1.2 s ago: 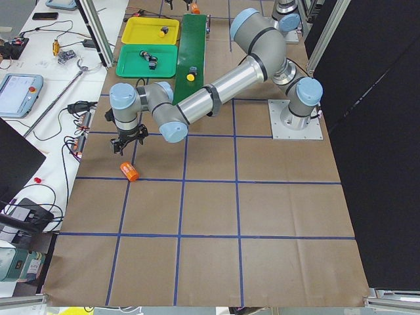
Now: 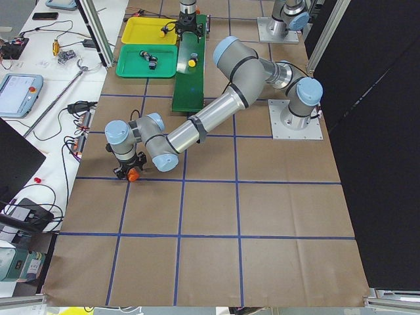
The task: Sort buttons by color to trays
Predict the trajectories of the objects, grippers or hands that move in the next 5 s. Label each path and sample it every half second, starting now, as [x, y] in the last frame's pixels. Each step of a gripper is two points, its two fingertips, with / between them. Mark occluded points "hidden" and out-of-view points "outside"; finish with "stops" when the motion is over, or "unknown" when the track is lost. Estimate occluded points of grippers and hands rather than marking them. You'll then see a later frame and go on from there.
orange cylinder: [131, 173] [138, 150] [146, 127] [161, 107] [178, 88] [186, 81] [189, 77] [190, 72] [192, 67] [193, 61] [193, 56]
yellow push button: [193, 60] [193, 55] [192, 49] [188, 35] [183, 21] [165, 15] [159, 20] [157, 28] [155, 35] stops
robot's left gripper: [128, 178]/[141, 169] [131, 168]/[139, 163] [141, 132]/[151, 128] [160, 103]/[169, 101] [176, 88]/[185, 87] [184, 83]/[192, 83] [184, 84]/[197, 83] [182, 80]/[198, 76] [188, 67]/[202, 57] [195, 51]/[202, 38] [195, 48]/[196, 34]
robot's right gripper: [198, 43]/[183, 42] [201, 52]/[187, 51] [199, 51]/[188, 50] [194, 43]/[187, 42] [188, 29]/[182, 28] [170, 19]/[164, 18] [156, 26]/[149, 24] [160, 22]/[146, 17] [177, 14]/[165, 7] [189, 7]/outside [197, 9]/[195, 0]

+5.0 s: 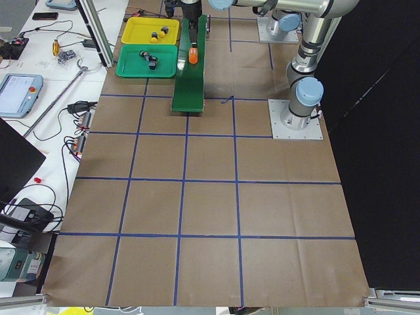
orange cylinder: [193, 56] [193, 50] [194, 44] [195, 39] [195, 34] [196, 29] [196, 25] [196, 21] [198, 18] [201, 15] [204, 13]
robot's right gripper: [197, 8]/outside outside outside outside outside stops

